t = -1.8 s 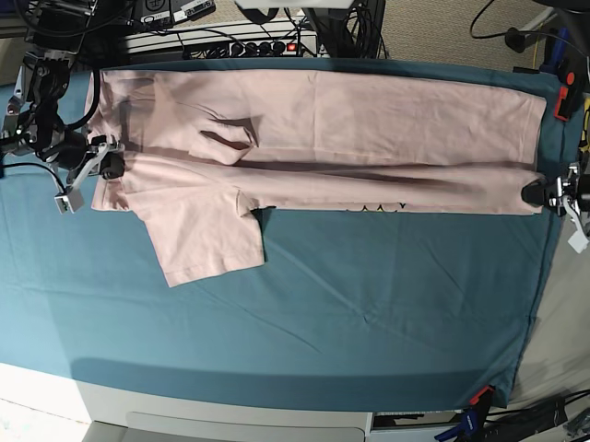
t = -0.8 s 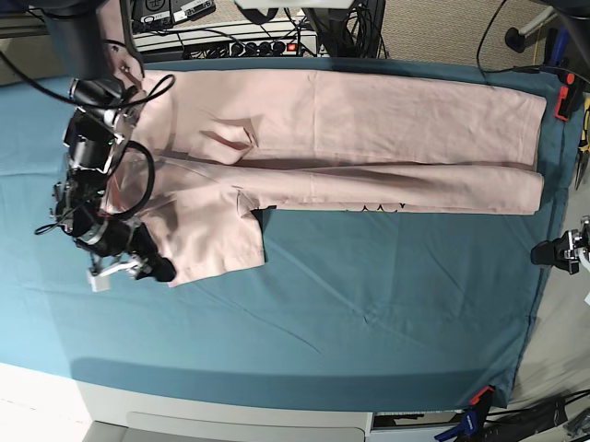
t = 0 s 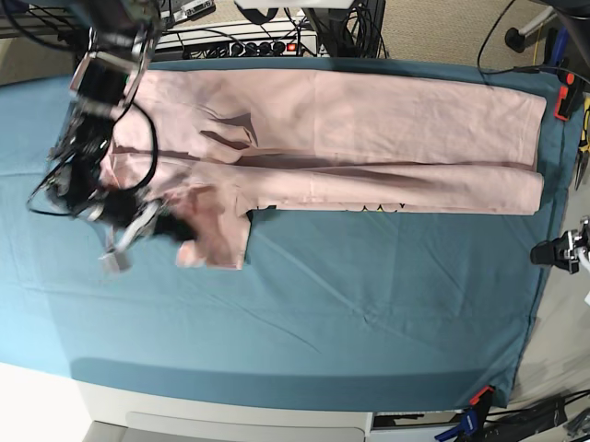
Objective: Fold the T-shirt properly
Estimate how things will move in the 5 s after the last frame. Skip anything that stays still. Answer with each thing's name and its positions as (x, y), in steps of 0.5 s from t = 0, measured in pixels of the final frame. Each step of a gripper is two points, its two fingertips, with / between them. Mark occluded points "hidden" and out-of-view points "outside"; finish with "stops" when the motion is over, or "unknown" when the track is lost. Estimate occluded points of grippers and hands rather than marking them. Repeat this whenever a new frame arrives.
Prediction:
robot's left gripper: (546, 264)/(535, 266) (546, 264)/(535, 266) (548, 256)/(537, 259) (562, 178)/(548, 182) (525, 183)/(513, 187) (573, 216)/(560, 220) (548, 183)/(535, 187) (523, 184)/(512, 189) (523, 182)/(514, 186) (531, 171)/(530, 172) (514, 185)/(512, 184)
robot's right gripper: (196, 232)/(195, 232) (262, 137)/(261, 139) (269, 96)/(255, 113) (264, 131)/(251, 152) (260, 130)/(246, 150) (259, 130)/(245, 150) (258, 130)/(243, 150) (258, 130)/(243, 150) (257, 130)/(242, 149) (257, 130)/(242, 149) (248, 129)/(230, 147)

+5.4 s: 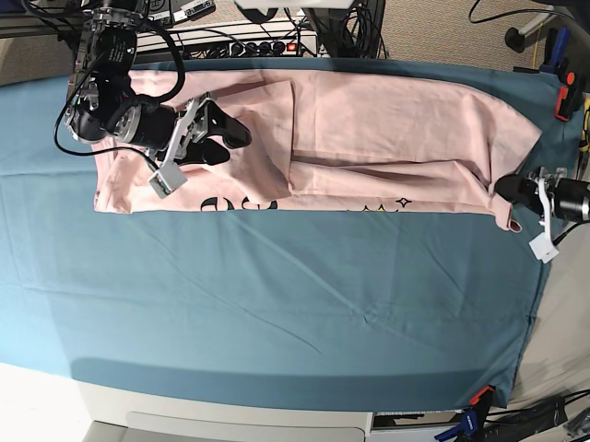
pink T-shirt: (304, 143) (284, 142) (260, 142) (253, 141) (248, 141) (246, 140) (244, 140) (241, 140) (237, 141) stops
robot's left gripper: (499, 196)/(497, 195) (427, 188)/(425, 186) (345, 192)/(344, 190) (308, 178)/(307, 176) (281, 175)/(280, 173) (264, 154)/(263, 151) (264, 154)/(263, 151) (241, 163)/(239, 160) (240, 176)/(238, 173) (249, 184)/(239, 162) (287, 188)/(276, 165)
robot's right gripper: (246, 129)/(228, 147) (187, 169)/(163, 178) (155, 173)/(130, 178) stops

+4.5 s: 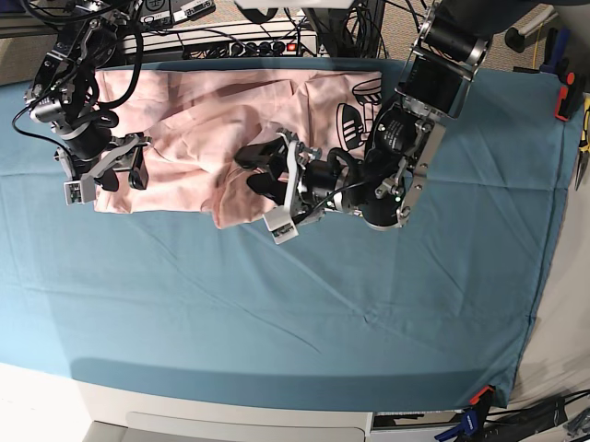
robot's left gripper: (249, 184)/(239, 162) (287, 188)/(276, 165) (303, 184)/(291, 162) (298, 178)/(286, 157) (247, 162)/(235, 141) (235, 128)/(225, 108) (233, 115)/(224, 95) stops
robot's right gripper: (151, 174)/(126, 179) (151, 174)/(126, 179) (151, 176)/(125, 181) (151, 176)/(125, 181) (151, 176)/(125, 181) (147, 178)/(122, 181) (83, 175)/(61, 168) (97, 184)/(94, 176) (136, 171)/(129, 165) (107, 169)/(99, 165) (116, 160)/(108, 155)

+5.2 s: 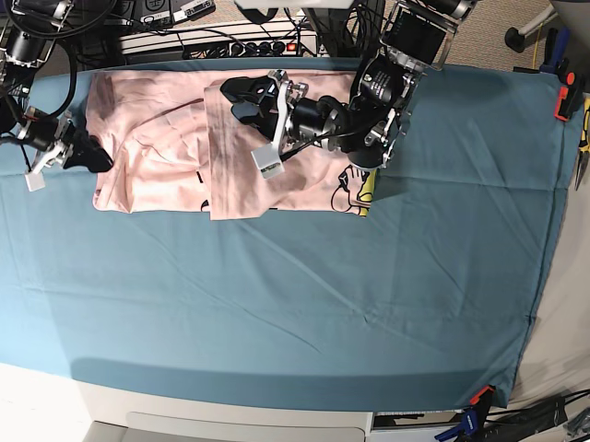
pink T-shirt: (230, 142) (230, 142) (230, 142) (230, 142) (230, 142) (230, 142) (230, 142) (232, 142) (234, 142) (237, 142) (244, 141)
robot's left gripper: (235, 114)/(226, 94) (235, 114)/(226, 94) (235, 114)/(226, 94) (235, 114)/(226, 94) (235, 114)/(226, 94) (235, 114)/(226, 94) (235, 114)/(226, 95) (235, 115)/(226, 95) (235, 115)/(226, 95) (235, 115)/(226, 95) (249, 145)/(239, 124)
robot's right gripper: (116, 155)/(108, 150) (107, 147)/(97, 142) (86, 153)/(79, 146) (99, 149)/(92, 141) (99, 144)/(91, 137) (100, 143)/(91, 135) (98, 142)/(88, 136) (117, 146)/(105, 141) (147, 149)/(136, 146) (152, 151)/(142, 148) (150, 146)/(149, 145)

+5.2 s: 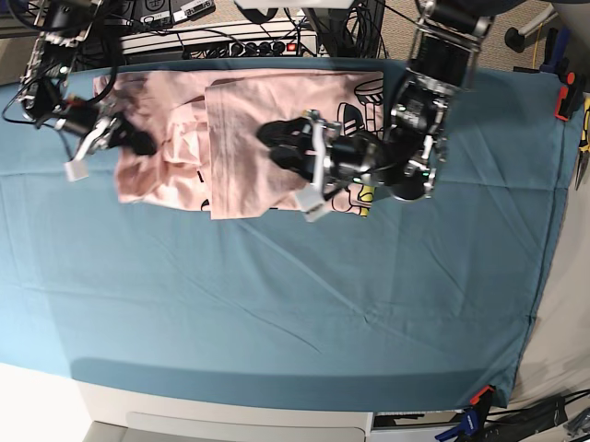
pink T-shirt: (247, 141) (283, 137) (302, 138) (310, 139) stops
robot's left gripper: (275, 160)/(264, 141) (321, 164)/(309, 145) (342, 187)/(329, 168) (362, 188)/(349, 169) (403, 204)/(389, 182) (402, 208)/(388, 187) (403, 209)/(389, 187) (405, 211)/(390, 189) (404, 194)/(390, 173) (402, 193)/(388, 172) (389, 193)/(375, 172)
robot's right gripper: (161, 140)/(160, 140) (236, 117)/(234, 120) (276, 118)/(274, 120) (314, 145)/(311, 147) (336, 144)/(333, 146) (351, 153)/(334, 165) (371, 177)/(354, 190) (367, 184)/(351, 199) (346, 192)/(337, 199) (316, 195)/(316, 196) (325, 231)/(325, 232)

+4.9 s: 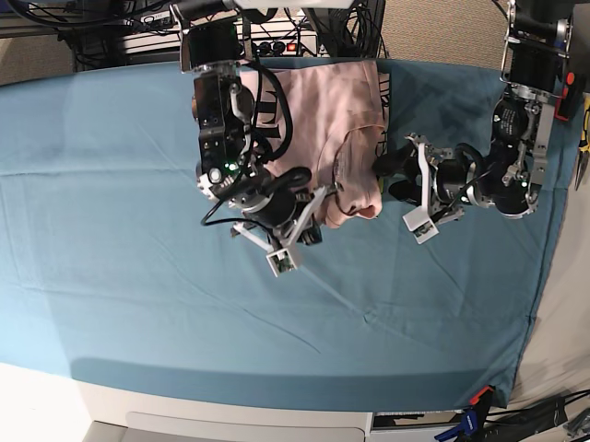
robot's left gripper: (390, 193)/(375, 172) (389, 194)/(374, 173) (390, 195)/(376, 173) (389, 181)/(375, 160) (389, 176)/(375, 156) (397, 171)/(381, 153) (463, 139)/(445, 119) (406, 77)/(390, 52) (398, 97)/(378, 74) (376, 100)/(355, 78) (393, 117)/(390, 115)
robot's right gripper: (323, 225)/(322, 225) (327, 228)/(327, 229) (279, 258)/(247, 267) (256, 233)/(233, 230) (268, 213)/(250, 210) (286, 195)/(282, 195) (286, 194)/(282, 195) (285, 193)/(282, 194) stops

